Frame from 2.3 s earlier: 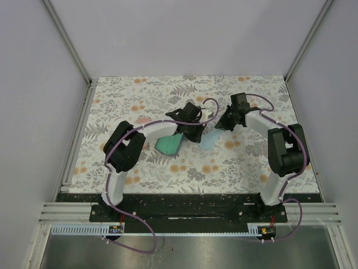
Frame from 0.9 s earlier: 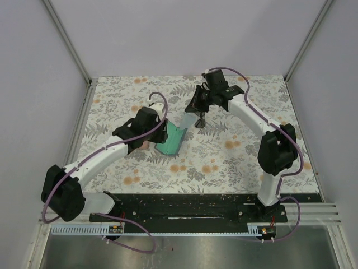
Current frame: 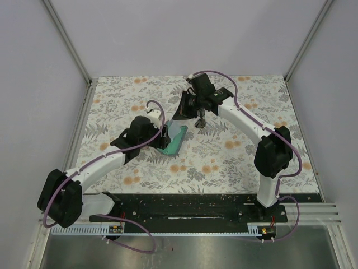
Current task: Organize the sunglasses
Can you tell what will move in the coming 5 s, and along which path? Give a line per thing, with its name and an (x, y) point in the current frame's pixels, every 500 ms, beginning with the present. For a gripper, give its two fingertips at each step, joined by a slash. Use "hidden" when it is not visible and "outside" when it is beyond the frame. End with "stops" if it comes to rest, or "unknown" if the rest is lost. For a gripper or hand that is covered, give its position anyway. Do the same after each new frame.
light blue cleaning cloth: (174, 129) (177, 129) (177, 129) (177, 129) (177, 130) (176, 130) (170, 130) (170, 133) (173, 135) (175, 137) (177, 137)
robot's left gripper: (161, 137)/(170, 140) (167, 135)/(174, 138) (169, 135)/(175, 137) (170, 136)/(174, 137) (170, 138)/(172, 139) (171, 140)/(171, 140) (164, 143)/(164, 143) (165, 147)/(165, 147) (169, 150)/(169, 150) stops
robot's right gripper: (173, 119)/(173, 119) (173, 119)/(173, 119) (173, 119)/(173, 119) (173, 119)/(173, 119) (174, 120)/(174, 120) (174, 120)/(174, 120) (172, 121)/(172, 121) (173, 125)/(173, 125) (176, 125)/(176, 125) (177, 128)/(177, 128) (178, 128)/(178, 128)

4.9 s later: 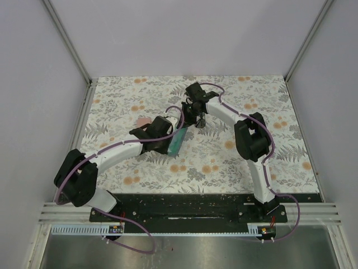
light blue cleaning cloth: (176, 137) (180, 138) hidden hidden hidden hidden (184, 149) stops
grey glasses case with green lining: (171, 140) (174, 140) (177, 140) (179, 139) (181, 138) (185, 137) (182, 145) stops
robot's left gripper: (167, 150)/(167, 150) (174, 156)/(174, 156) (181, 156)/(181, 156) (182, 152)/(182, 152) (184, 153)/(185, 153) (188, 144)/(194, 148) (188, 152)/(193, 154) (187, 155)/(193, 158) (177, 135)/(189, 139) (148, 128)/(166, 127) (148, 129)/(164, 127)
robot's right gripper: (178, 128)/(178, 128) (183, 132)/(183, 132) (188, 133)/(188, 133) (187, 130)/(187, 130) (187, 128)/(188, 128) (187, 122)/(191, 123) (190, 127)/(193, 128) (192, 128)/(195, 129) (197, 120)/(202, 122) (201, 113)/(207, 114) (200, 115)/(206, 116)

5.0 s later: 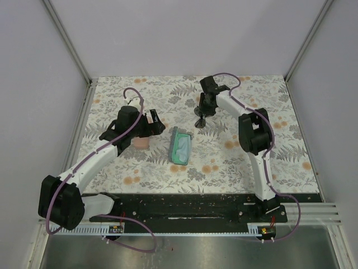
dark aviator sunglasses: (200, 118) (202, 120) (197, 132) (186, 144) (182, 146) (181, 147) (181, 147) (181, 147) (181, 147) hidden hidden
robot's left gripper: (148, 129)/(164, 127) (150, 130)/(166, 128) (155, 134)/(170, 131) (160, 134)/(171, 132) (164, 137)/(171, 135) (168, 140)/(174, 139) (170, 142)/(174, 141) (171, 142)/(173, 141) (172, 142)/(174, 142) (183, 147)/(184, 147) (177, 147)/(179, 147)
robot's right gripper: (200, 115)/(205, 116) (201, 119)/(201, 119) (198, 129)/(198, 129) (186, 143)/(186, 143) (183, 146)/(183, 146) (182, 147)/(184, 148) (182, 146)/(186, 147) (187, 146)/(190, 147) (193, 149)/(193, 149) (189, 148)/(189, 148) (192, 147)/(192, 147)

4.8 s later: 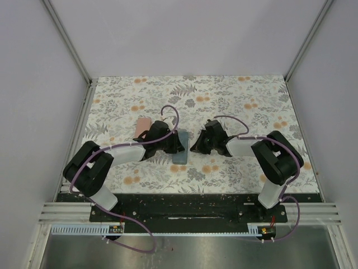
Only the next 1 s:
robot's left gripper: (183, 149)/(184, 149) (170, 138)/(172, 138) (159, 146)/(163, 147)
robot's right gripper: (191, 149)/(191, 149) (186, 141)/(186, 141) (187, 145)/(191, 146)

